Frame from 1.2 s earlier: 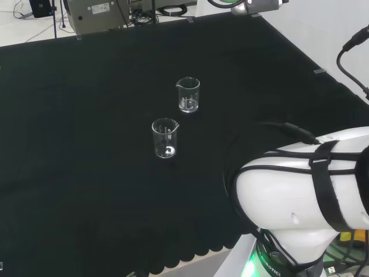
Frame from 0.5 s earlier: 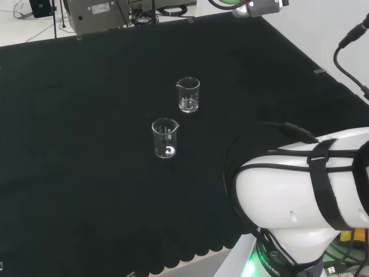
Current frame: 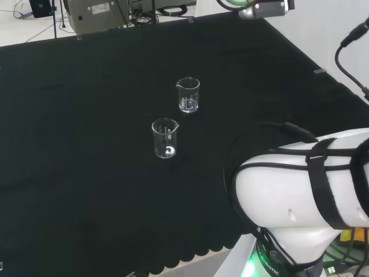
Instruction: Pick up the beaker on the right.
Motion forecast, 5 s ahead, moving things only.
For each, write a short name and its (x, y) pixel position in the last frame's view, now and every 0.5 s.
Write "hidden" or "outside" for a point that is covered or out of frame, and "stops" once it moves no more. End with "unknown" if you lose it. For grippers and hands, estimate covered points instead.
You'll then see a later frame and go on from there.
robot's hand: outside outside (207, 19) (204, 43) (196, 47) (201, 65) (200, 73) (197, 78) (192, 83) (189, 87) (187, 88)

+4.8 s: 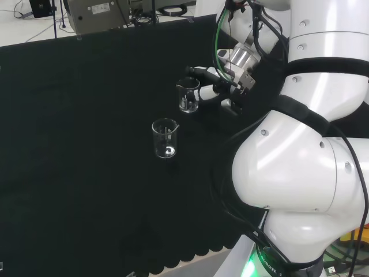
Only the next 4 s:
glass beaker with clear liquid: (189, 95) (189, 95) (188, 95) (188, 95) (187, 95) (186, 95) (189, 88) (192, 79) (195, 73)
robot's hand: (188, 87) (186, 89) (184, 90) (182, 89) (180, 90) (178, 90) (179, 90) (183, 78) (188, 68)

